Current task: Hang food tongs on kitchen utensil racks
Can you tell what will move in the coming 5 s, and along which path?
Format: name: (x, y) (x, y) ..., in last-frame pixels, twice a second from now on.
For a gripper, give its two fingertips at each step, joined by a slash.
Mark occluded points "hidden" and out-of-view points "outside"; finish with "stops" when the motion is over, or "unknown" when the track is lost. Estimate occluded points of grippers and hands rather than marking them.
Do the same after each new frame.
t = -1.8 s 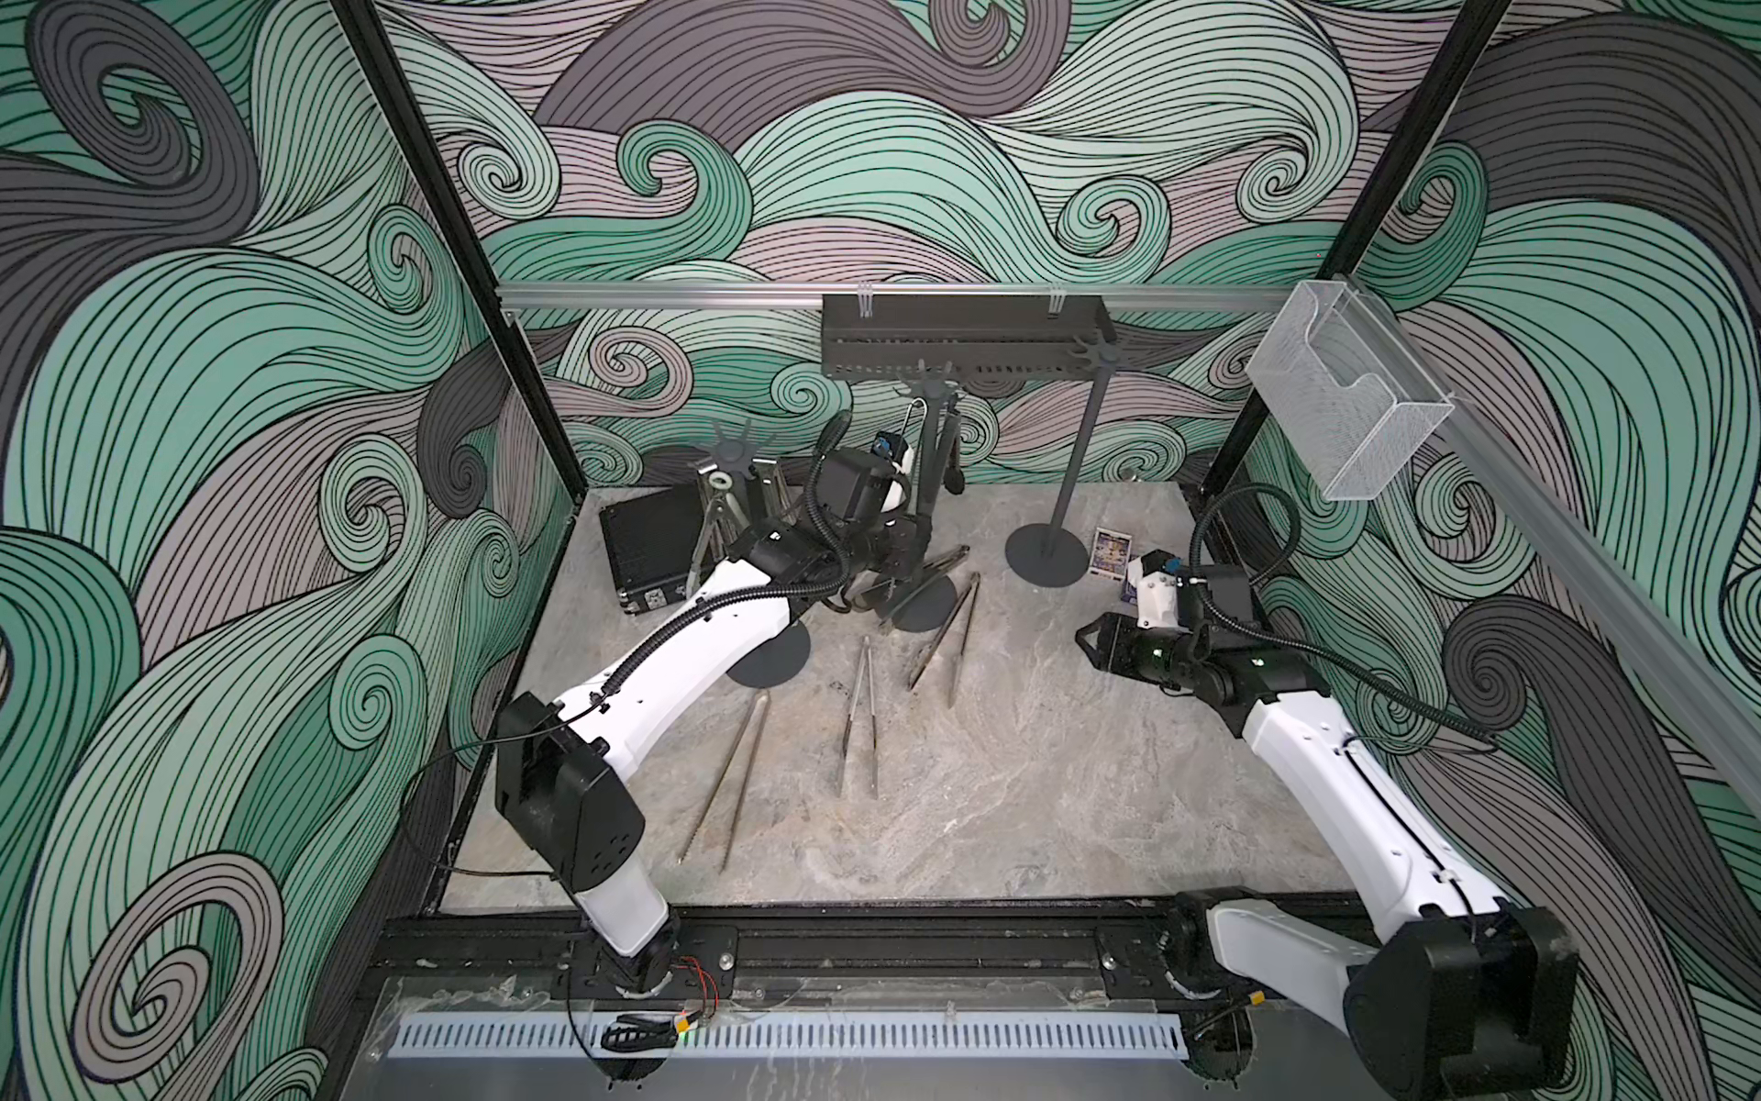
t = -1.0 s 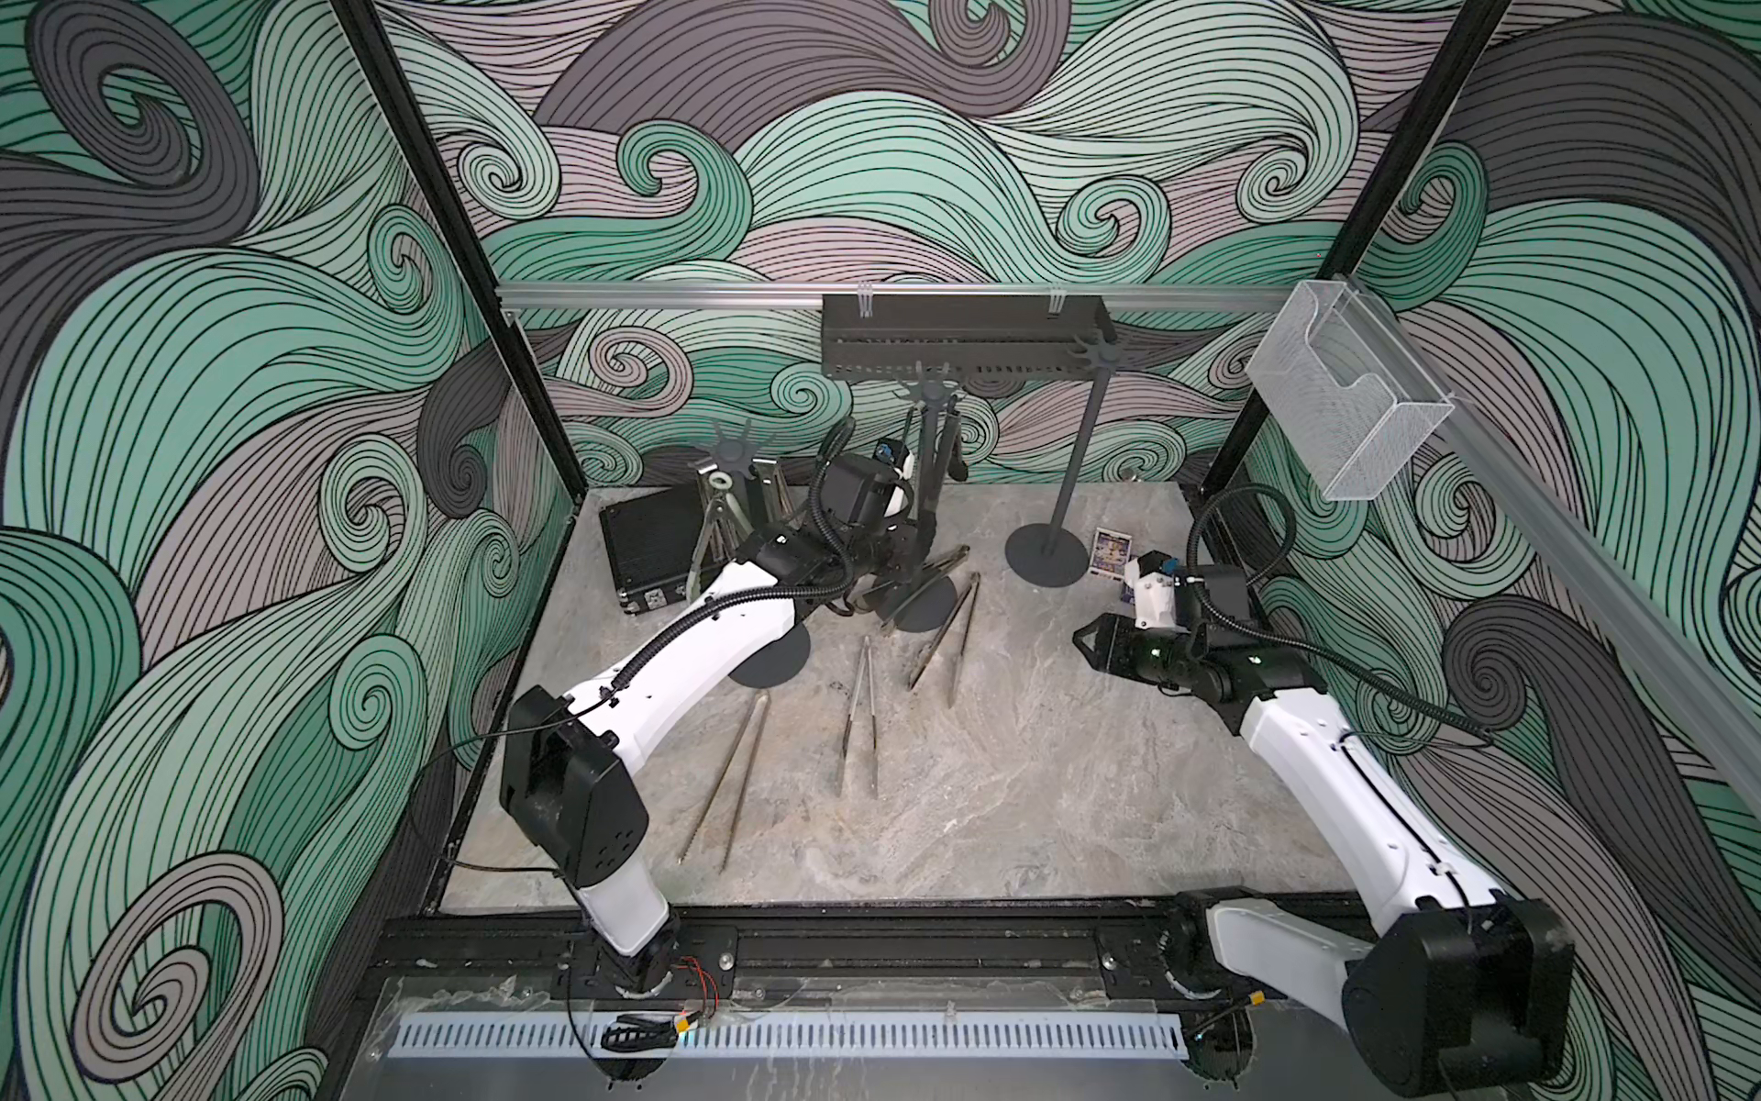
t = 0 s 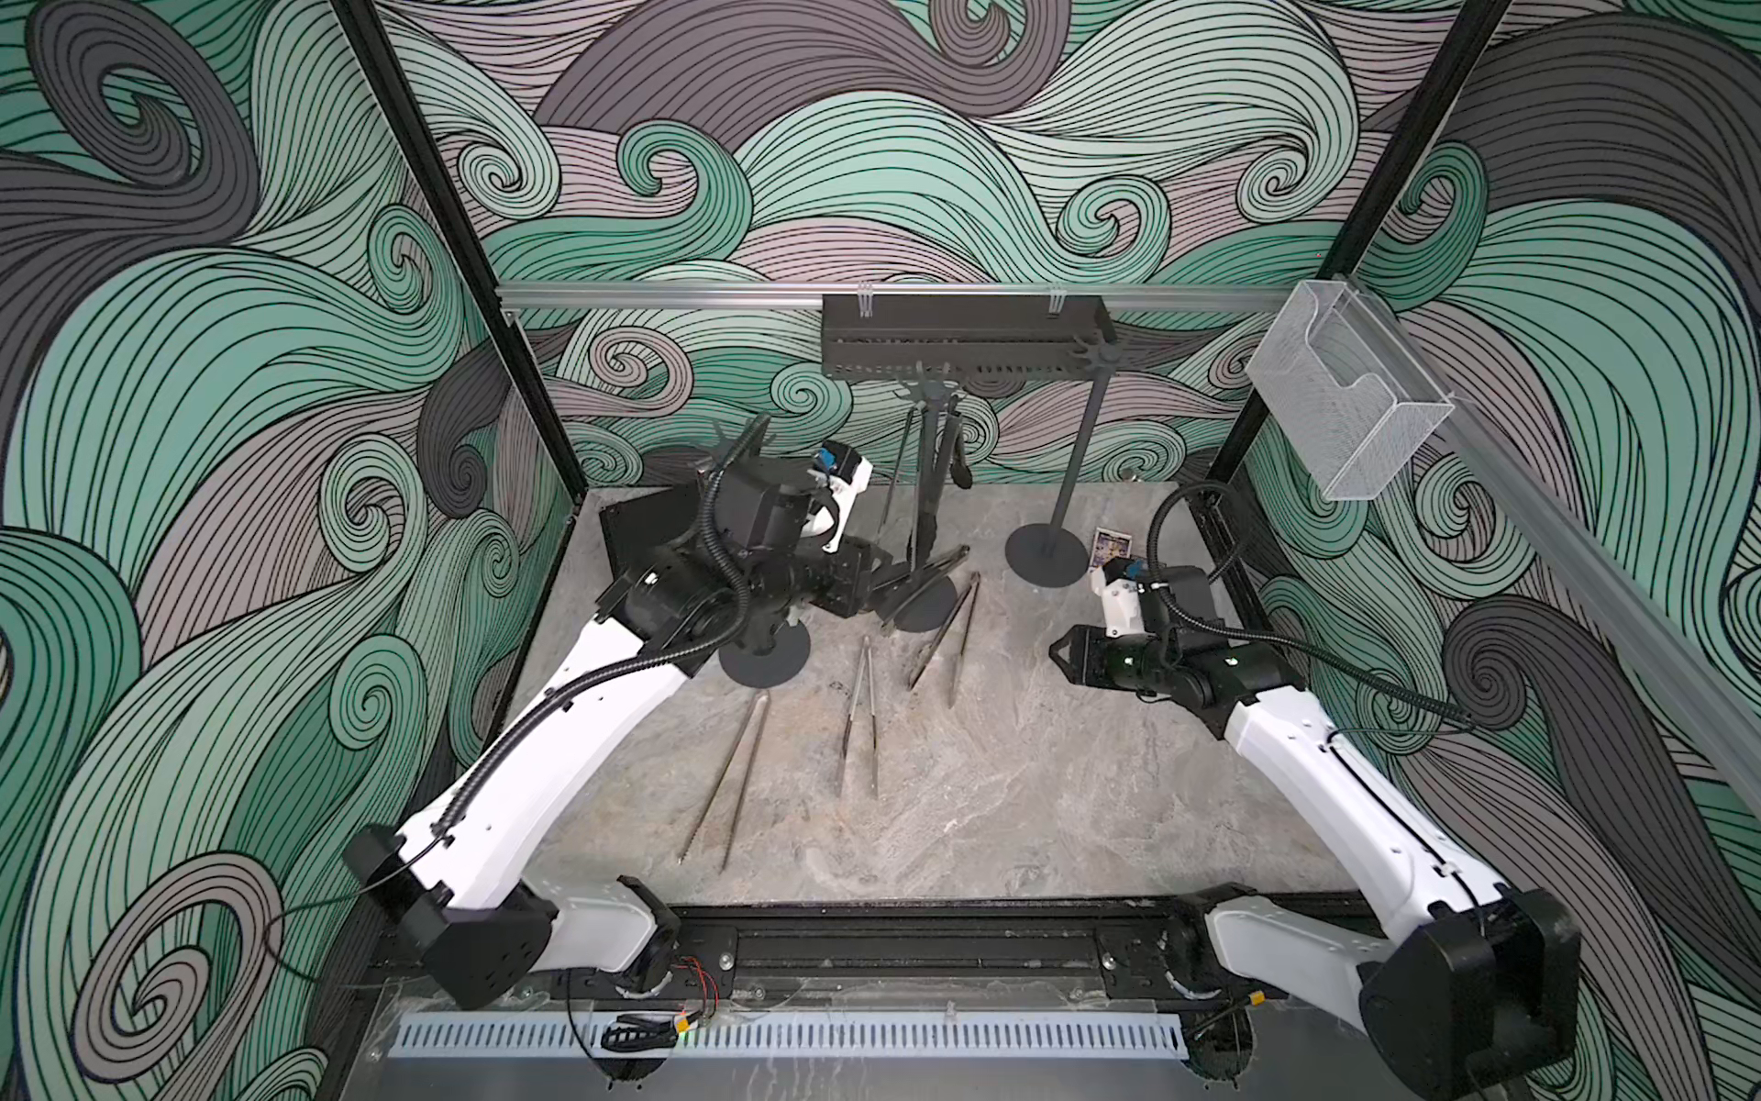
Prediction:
steel tongs with scalloped tips: (949, 636) (949, 636) (949, 636) (949, 636) (997, 650) (1035, 652) (1030, 599) (993, 509) (982, 495) (977, 495) (968, 495)
robot's left gripper: (856, 549)/(888, 561) (806, 629)/(840, 639) stops
robot's right gripper: (1050, 652)/(1077, 655) (983, 673)/(1015, 684) (958, 637)/(988, 652) (958, 650)/(986, 663) (1007, 664)/(1022, 671) (1048, 678)/(1050, 679) (1042, 613)/(1044, 612) (1019, 510)/(1021, 509) (1005, 503)/(1008, 501) stops

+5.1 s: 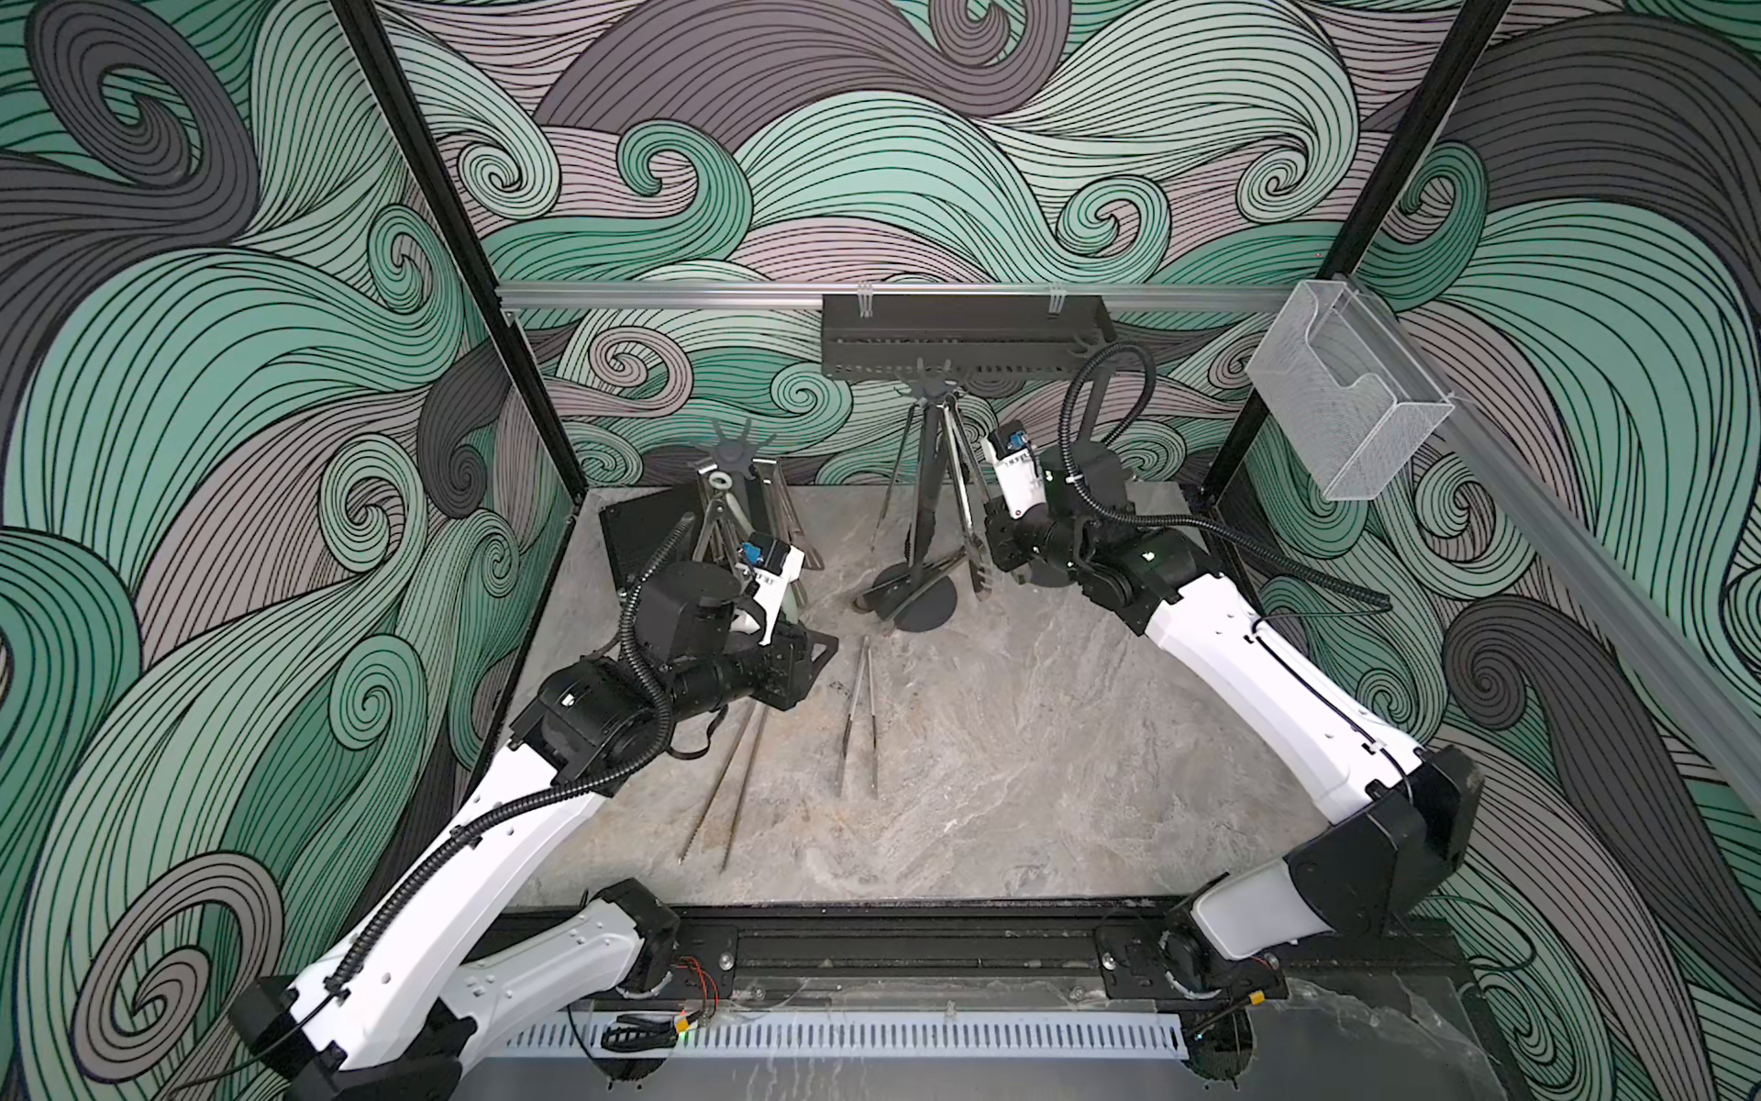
robot's left gripper: (802, 632)/(834, 644) (801, 632)/(833, 643) (799, 631)/(832, 642) (796, 630)/(829, 642) (796, 629)/(829, 642) (796, 629)/(829, 641) (788, 642)/(822, 654) (759, 733)/(793, 738) (736, 777)/(779, 771) (731, 794)/(772, 787) (745, 801)/(768, 796)
robot's right gripper: (991, 506)/(994, 505) (981, 512)/(984, 511) (971, 512)/(973, 511) (969, 511)/(971, 511) (964, 511)/(970, 509) (962, 515)/(972, 511) (963, 518)/(990, 508) (1050, 546)/(1097, 533) (1089, 597)/(1137, 586) stops

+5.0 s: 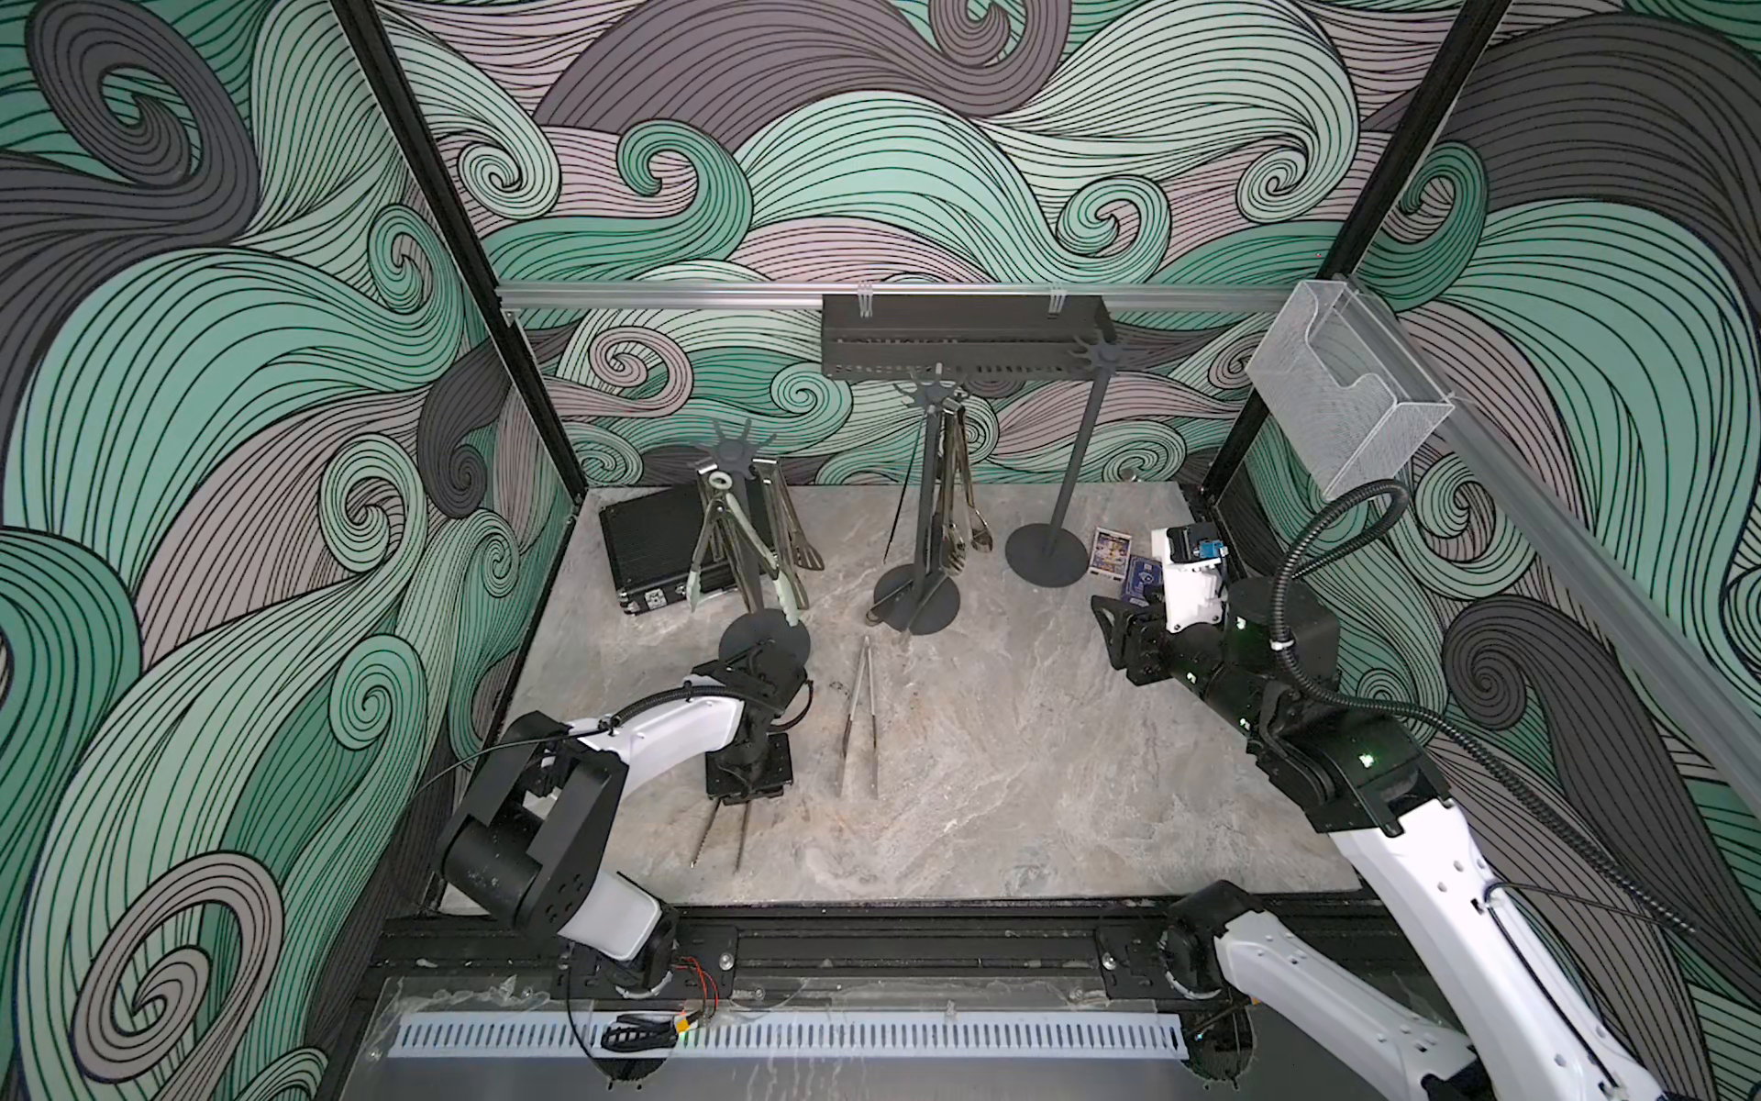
long straight steel tongs: (738, 779) (735, 790) (756, 792) (820, 739) (932, 664) (1007, 633) (1053, 610) (1071, 595) (1062, 570) (1062, 559) (1070, 556)
robot's left gripper: (745, 801)/(768, 796) (751, 812)/(754, 812) (766, 835)/(770, 835) (812, 768)/(815, 768) (938, 709)/(940, 711) (975, 716)/(976, 721) (1044, 690)/(1043, 695) (1065, 678)/(1064, 683) (1046, 642)/(1046, 646) (1054, 639)/(1054, 643) (1062, 636)/(1062, 640)
robot's right gripper: (1094, 600)/(1142, 590) (1102, 601)/(1151, 591) (1124, 605)/(1175, 596) (1174, 595)/(1230, 596) (1125, 602)/(1168, 593) (1067, 613)/(1078, 577) (1058, 624)/(1054, 566) (1050, 620)/(1046, 565) (1075, 620)/(1071, 566) (1033, 602)/(1029, 559) (1025, 596)/(1022, 577)

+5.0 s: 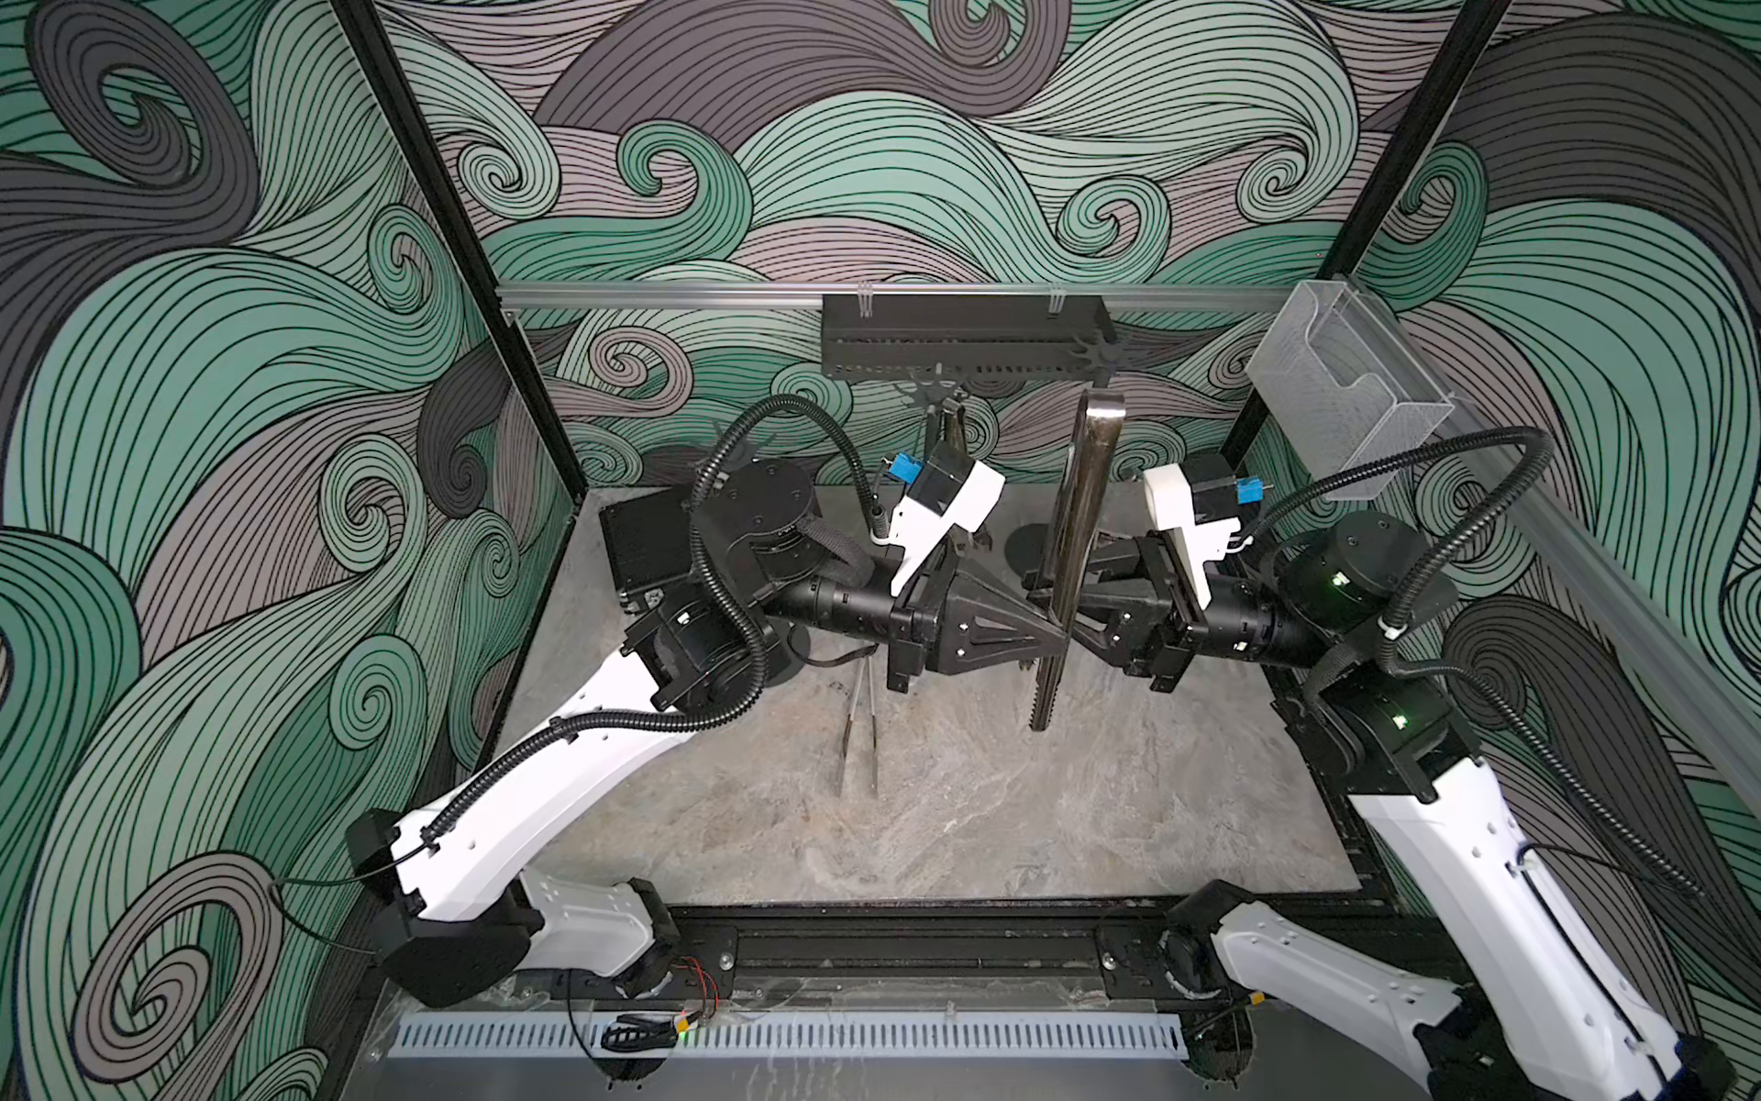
long straight steel tongs: (1070, 556) (1068, 539) (1098, 473) (1130, 411) (1120, 421) (1109, 436) (1098, 453) stops
robot's left gripper: (1062, 636)/(1062, 640) (1058, 596)/(1053, 668) (925, 558)/(974, 627) (851, 570)/(914, 630) (863, 581)/(920, 634) stops
robot's right gripper: (1025, 596)/(1022, 577) (1028, 586)/(1028, 583) (1081, 512)/(1083, 510) (1140, 447)/(1143, 447) (1127, 458)/(1130, 458) (1117, 473)/(1119, 473) (1102, 488)/(1105, 488) (1103, 495)/(1105, 495) stops

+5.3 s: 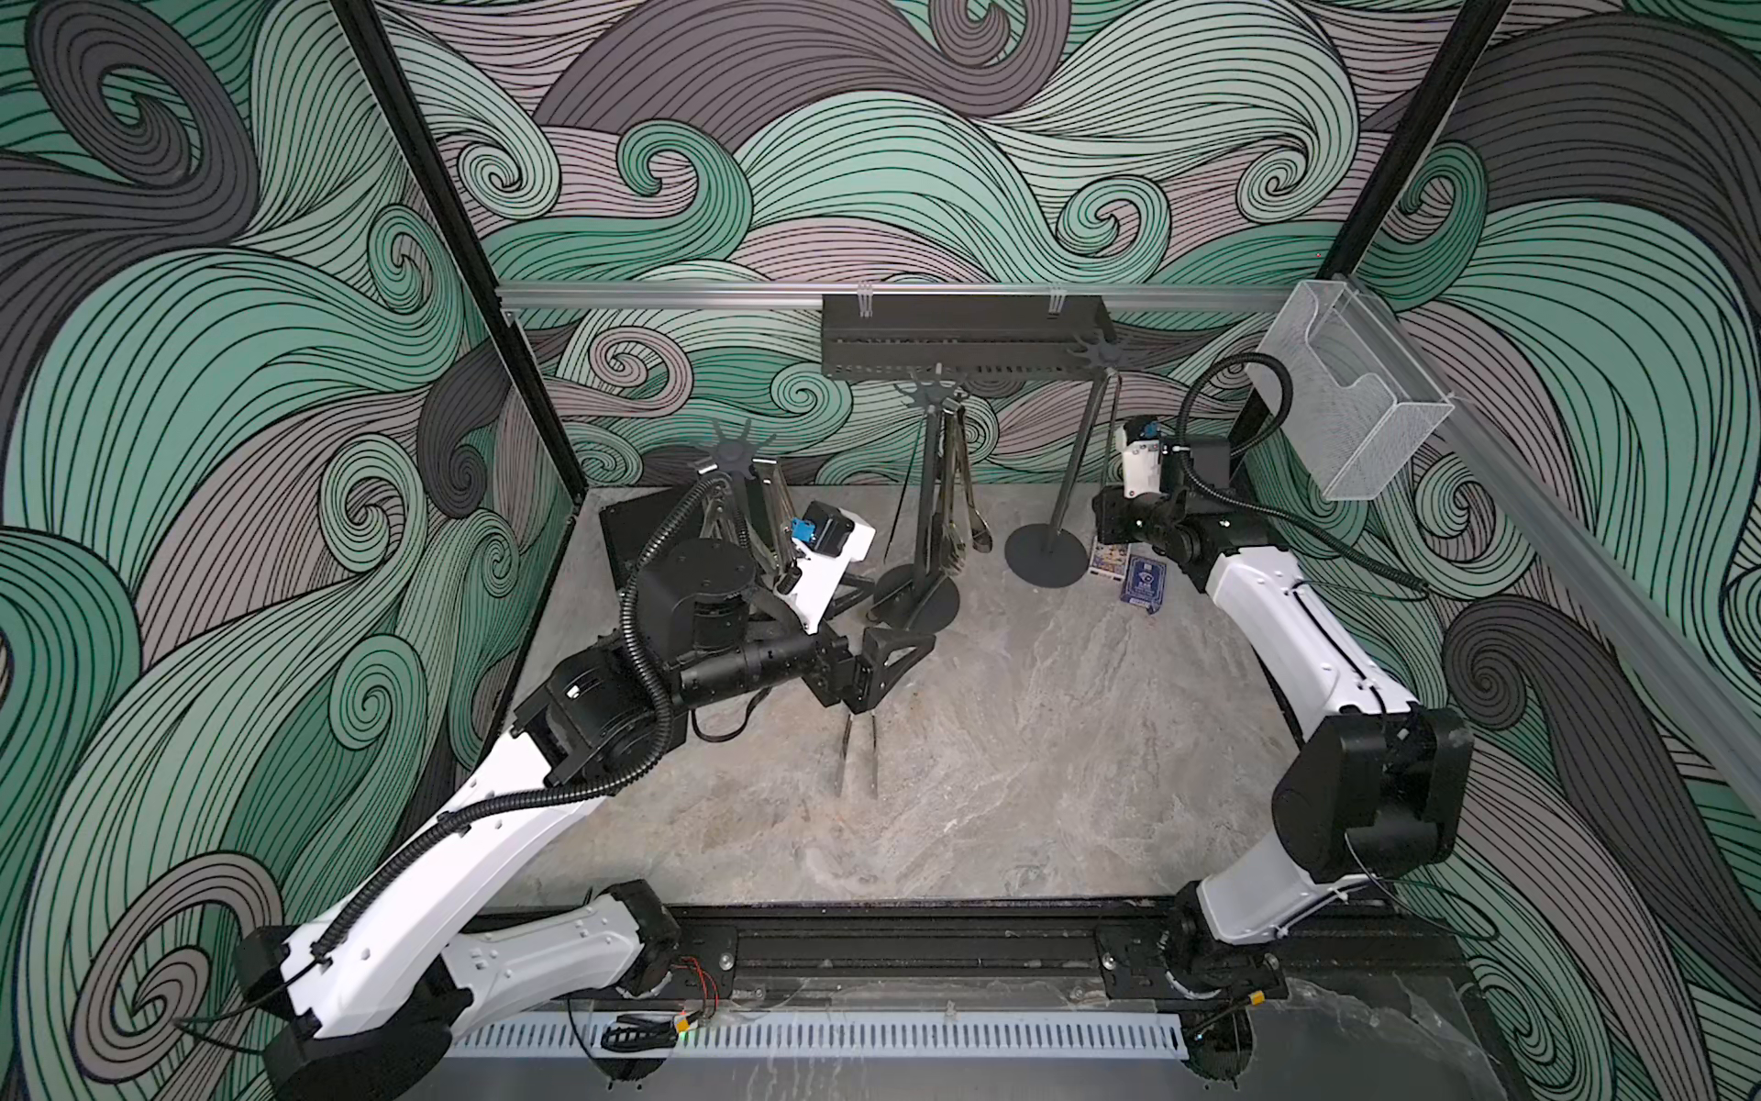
white-handled slotted tongs: (861, 718) (861, 718) (861, 718) (861, 718) (859, 719) (848, 723) (850, 729) (886, 658) (988, 515) (1044, 460) (1101, 405)
robot's left gripper: (875, 588)/(930, 640) (841, 672)/(895, 693) (823, 768)/(870, 773) (823, 770)/(861, 772) (839, 776)/(842, 777) (822, 777)/(825, 777) (794, 783)/(797, 784) (818, 711)/(820, 713) (894, 579)/(896, 582) (973, 476)/(975, 478) (982, 463)/(983, 465)
robot's right gripper: (1094, 502)/(1110, 501) (1120, 515)/(1141, 514) (1141, 540)/(1164, 539) (1134, 548)/(1155, 548) (1132, 549)/(1153, 548) (1128, 550)/(1148, 549) (1098, 540)/(1113, 537) (1083, 530)/(1089, 523) (1070, 490)/(1070, 472) (1045, 469)/(1041, 445) (1035, 458)/(1029, 435)

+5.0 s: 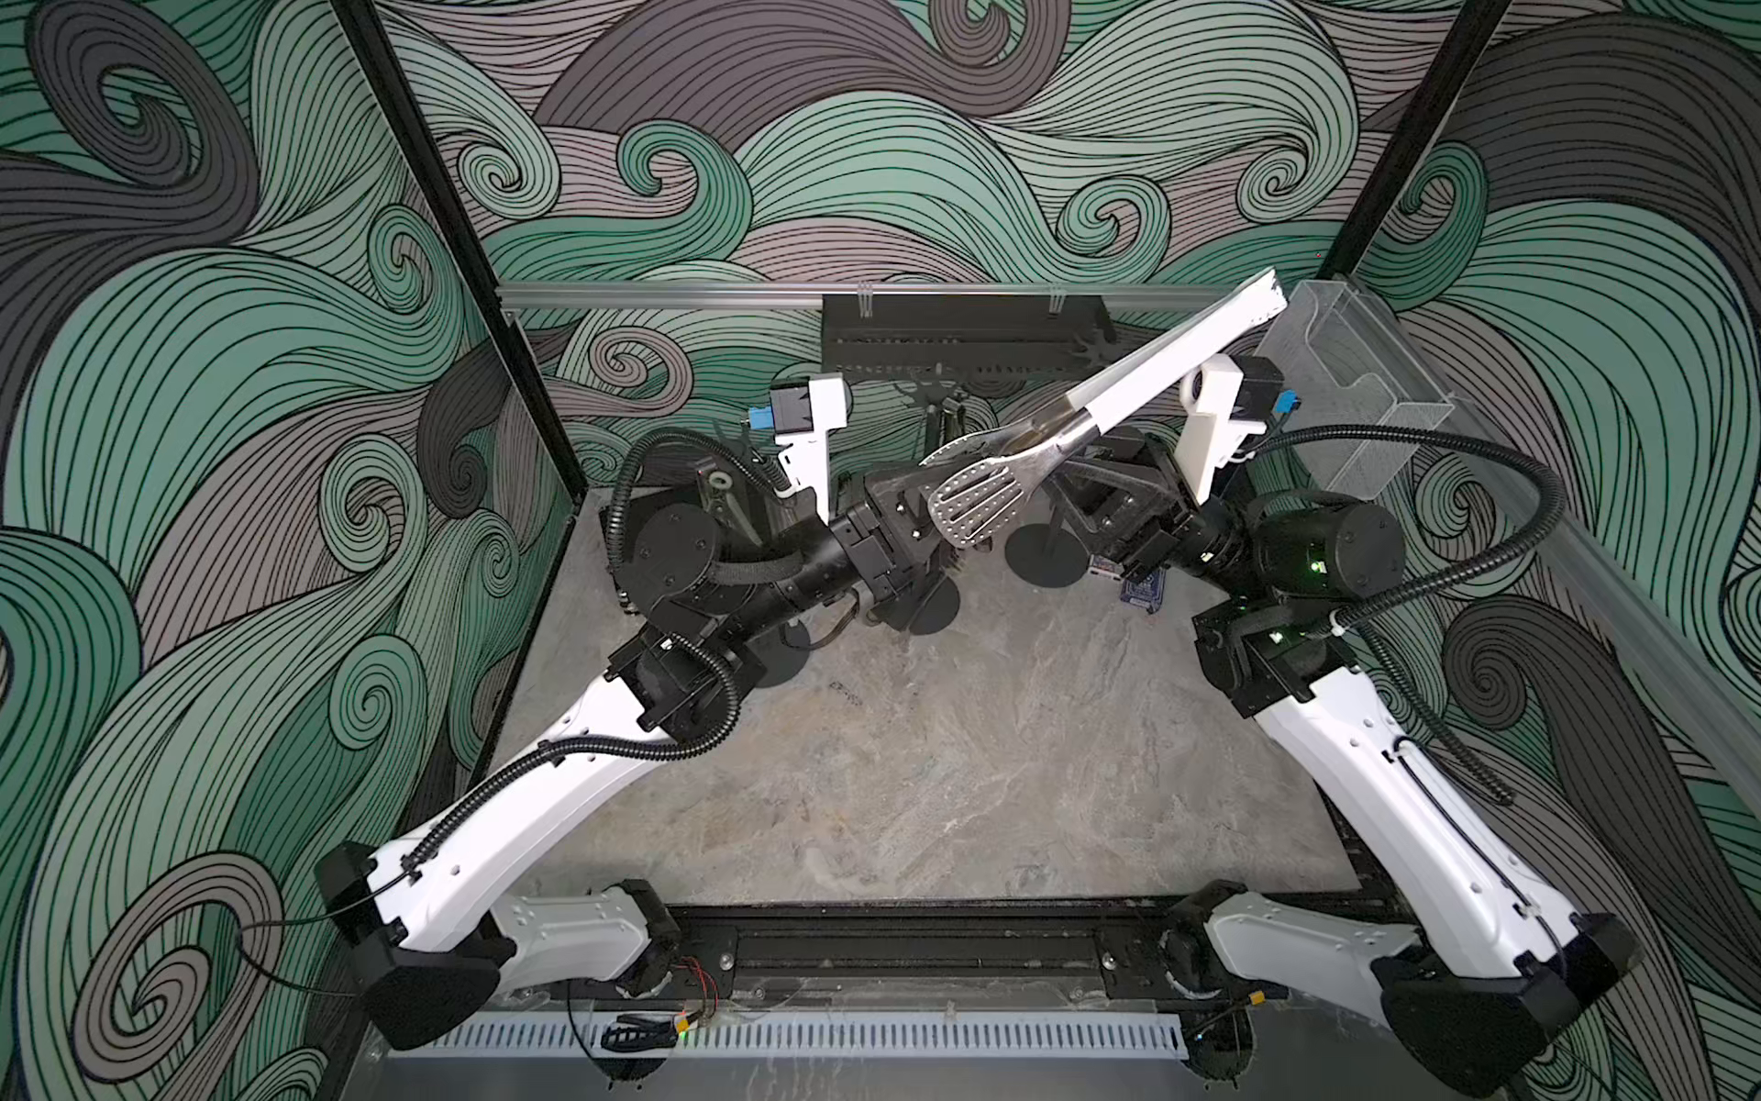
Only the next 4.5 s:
white-handled slotted tongs: (1101, 405) (1090, 399) (1095, 402) (1197, 376) (1230, 361) (1178, 405) (1171, 411) (1164, 416) stops
robot's left gripper: (982, 463)/(983, 465) (978, 468)/(979, 470) (978, 471)/(984, 479) (906, 518)/(965, 554) (844, 556)/(911, 607) (831, 550)/(899, 609) (829, 537)/(898, 598) (840, 530)/(907, 589) (846, 525)/(912, 582) (851, 520)/(915, 577)
robot's right gripper: (1035, 458)/(1029, 435) (1049, 413)/(1045, 399) (1047, 399)/(1046, 396) (1163, 385)/(1166, 383) (1206, 379)/(1209, 378) (1178, 414)/(1180, 413) (1161, 419)/(1163, 418) stops

